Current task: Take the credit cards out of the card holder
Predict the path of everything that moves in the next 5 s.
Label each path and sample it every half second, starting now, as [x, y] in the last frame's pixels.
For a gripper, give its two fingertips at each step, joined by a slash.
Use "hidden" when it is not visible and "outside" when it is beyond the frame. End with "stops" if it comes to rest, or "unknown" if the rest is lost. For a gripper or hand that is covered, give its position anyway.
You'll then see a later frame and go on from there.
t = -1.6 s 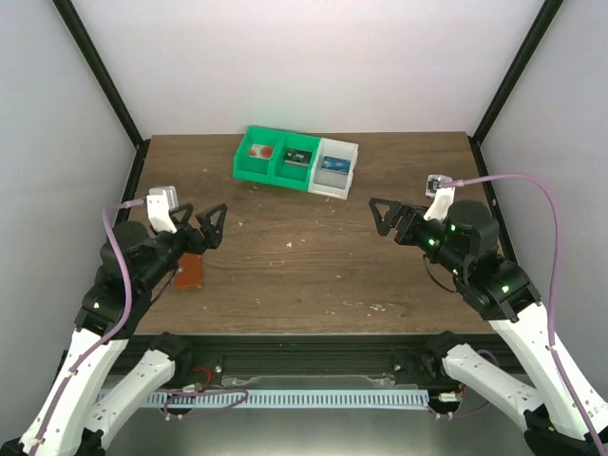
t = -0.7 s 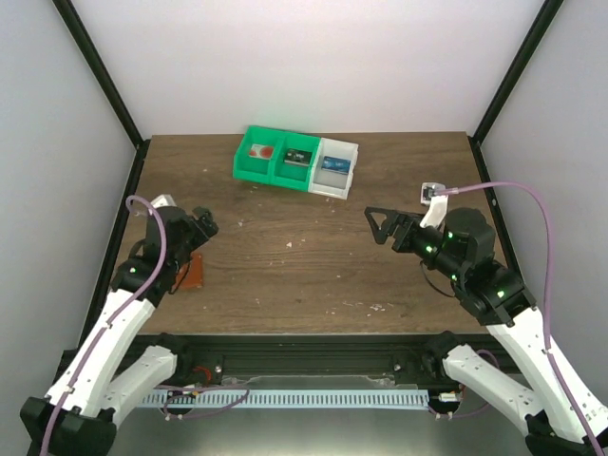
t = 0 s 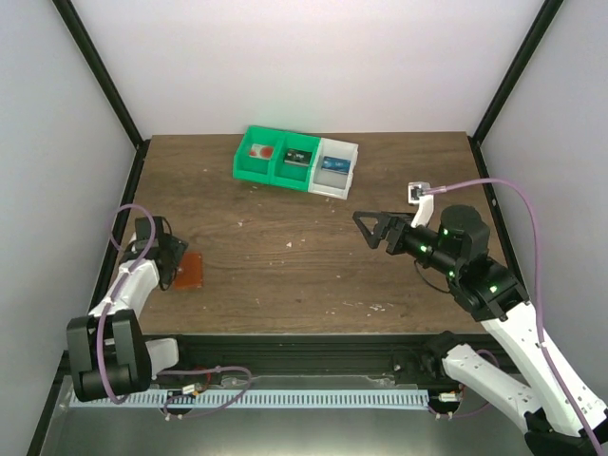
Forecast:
brown leather card holder: [188, 271] [208, 269] [228, 266] [233, 263] [233, 262] [249, 256] [264, 251] [265, 251] stops
robot's left gripper: [166, 268]/[177, 246] [176, 268]/[185, 251] [212, 271]/[221, 256] [222, 270]/[227, 261] [203, 272]/[208, 264] [222, 260]/[227, 254] [248, 257]/[255, 251] [246, 258]/[253, 252] [238, 262]/[245, 256] [243, 267]/[249, 262] [248, 267]/[255, 263]
robot's right gripper: [355, 215]/[380, 214] [352, 217]/[377, 215] [342, 229]/[362, 231] [318, 250]/[328, 252] [283, 241]/[292, 241] [267, 249]/[276, 248] [266, 239]/[277, 236] [265, 236]/[276, 232] [270, 251]/[278, 247] [273, 252]/[273, 252] [292, 270]/[292, 270]

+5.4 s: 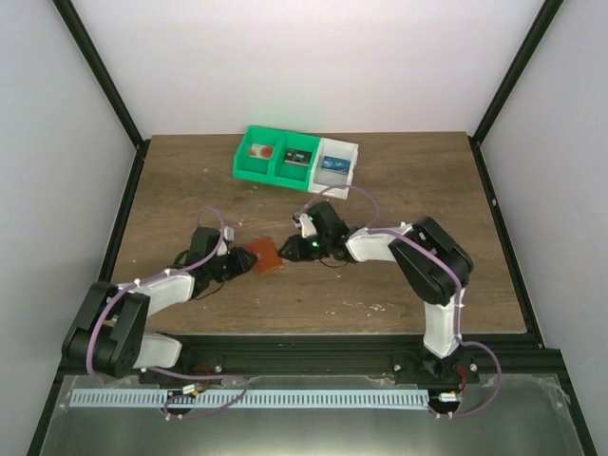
brown leather card holder: [264, 256] [266, 255] [273, 265] [282, 278] [286, 282] [286, 282] [286, 282] [286, 282] [286, 282] [290, 281] [294, 280]
robot's left gripper: [249, 261]/[255, 258] [251, 257]/[255, 256] [256, 262]/[263, 259] [271, 273]/[280, 271] [278, 277]/[286, 277] [276, 275]/[284, 277] [277, 279]/[288, 283] [273, 276]/[283, 280] [274, 277]/[282, 280] [270, 276]/[277, 279] [271, 277]/[276, 279]
robot's right gripper: [278, 254]/[285, 254] [272, 250]/[278, 250] [285, 263]/[286, 263] [293, 275]/[294, 275] [295, 278]/[296, 279] [296, 279]/[297, 279] [296, 279]/[297, 279] [297, 279]/[297, 279] [297, 278]/[298, 279] [300, 278]/[301, 278] [303, 277]/[304, 277]

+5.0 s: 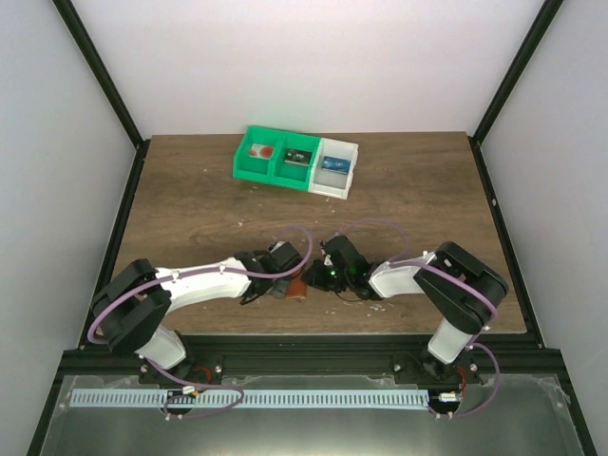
brown leather card holder: [295, 280] [297, 280] [300, 279] [303, 281] [305, 281] [307, 280] [306, 278] [309, 277] [311, 283] stops
robot's left gripper: [271, 277]/[276, 279] [276, 279]/[276, 279] [287, 280]/[287, 280] [290, 280]/[290, 280] [290, 278]/[290, 278] [291, 279]/[291, 279] [287, 286]/[287, 286] [280, 286]/[280, 286] [270, 281]/[271, 281] [271, 278]/[286, 277] [278, 286]/[290, 284]
robot's right gripper: [304, 277]/[304, 277] [309, 275]/[323, 277] [296, 279]/[316, 279] [291, 285]/[317, 283] [291, 287]/[317, 283] [302, 287]/[323, 283] [315, 275]/[326, 273] [335, 280]/[335, 280] [332, 285]/[332, 285] stops

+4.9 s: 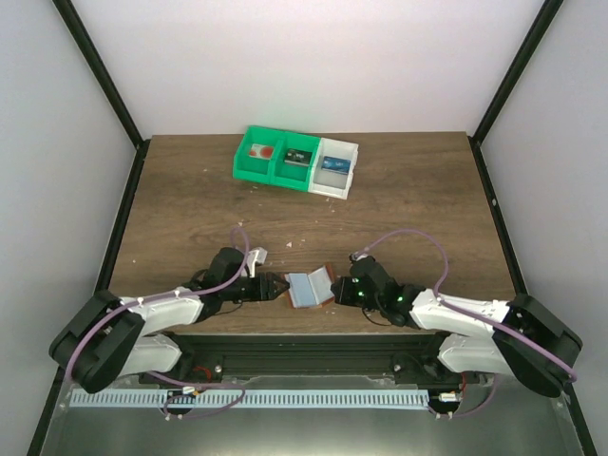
robot's left gripper: [277, 287]/[289, 285] [288, 284]/[294, 283] [291, 286]/[295, 285] [295, 287]/[295, 287] [294, 288]/[294, 288] [291, 290]/[293, 289] [285, 288]/[287, 287] [285, 289]/[286, 289] [286, 288]/[286, 288] [277, 286]/[284, 284] [282, 275]/[282, 275]
robot's right gripper: [332, 288]/[332, 288] [334, 290]/[334, 290] [335, 291]/[335, 291] [330, 284]/[341, 286] [305, 285]/[324, 285] [293, 299]/[318, 298] [295, 296]/[315, 295] [312, 295]/[329, 294] [291, 287]/[310, 286] [291, 297]/[311, 295] [295, 296]/[308, 295]

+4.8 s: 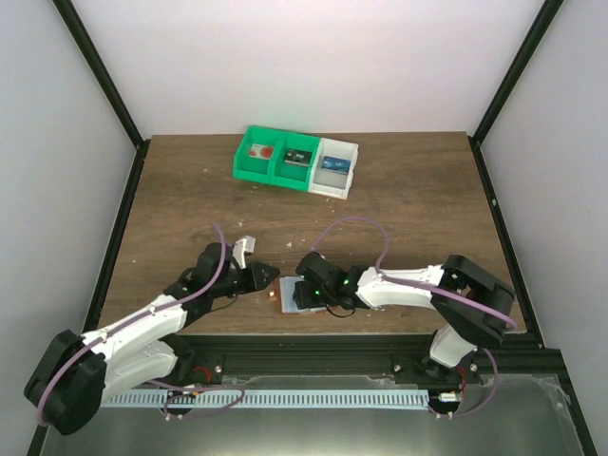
robot's left gripper: [276, 272]/[279, 272] [284, 287]/[285, 287] [283, 289]/[288, 288] [286, 290]/[291, 288] [291, 291]/[295, 288] [308, 285]/[312, 282] [295, 278]/[303, 274] [282, 286]/[292, 281] stops
robot's right gripper: [293, 297]/[309, 295] [300, 297]/[307, 296] [300, 297]/[306, 297] [299, 297]/[305, 297] [300, 299]/[306, 299] [308, 291]/[316, 291] [310, 290]/[317, 289] [296, 295]/[303, 295] [300, 301]/[306, 300] stops

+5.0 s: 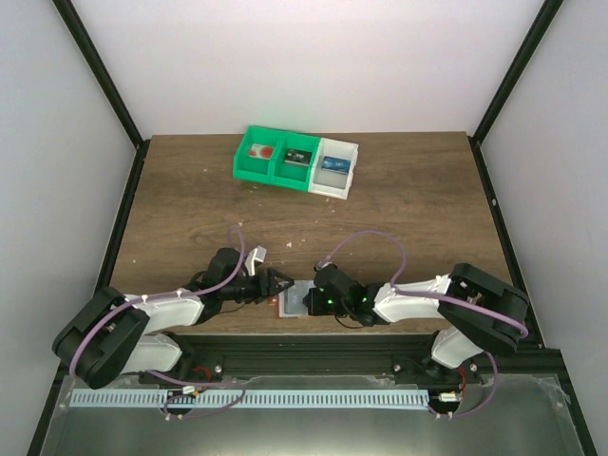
robot's left gripper: [283, 287]/[293, 282] [286, 291]/[297, 285] [293, 293]/[304, 288] [299, 295]/[309, 289] [307, 293]/[316, 286] [313, 293]/[322, 286] [305, 282]/[313, 276] [291, 286]/[291, 286] [289, 293]/[289, 293] stops
robot's right gripper: [304, 301]/[306, 301] [304, 301]/[305, 301] [306, 301]/[306, 301] [308, 302]/[309, 302] [308, 301]/[313, 301] [318, 294]/[326, 295] [322, 293]/[330, 294] [301, 297]/[308, 297] stops

